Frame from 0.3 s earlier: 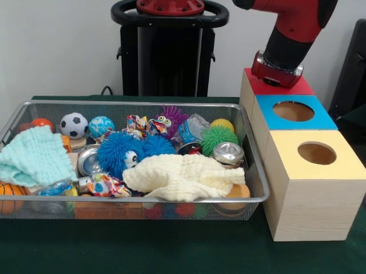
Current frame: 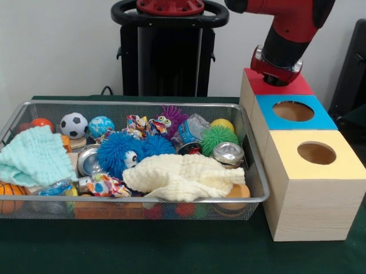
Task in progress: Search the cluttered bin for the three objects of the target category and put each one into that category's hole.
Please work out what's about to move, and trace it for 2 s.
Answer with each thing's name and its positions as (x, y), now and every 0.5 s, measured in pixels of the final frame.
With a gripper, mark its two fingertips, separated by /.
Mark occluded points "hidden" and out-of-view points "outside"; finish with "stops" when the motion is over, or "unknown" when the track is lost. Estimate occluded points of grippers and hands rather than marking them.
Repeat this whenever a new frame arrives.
gripper: (261, 93)/(261, 93) (269, 58)/(269, 58) (271, 32)/(271, 32) (263, 44)/(263, 44) (247, 79)/(247, 79)

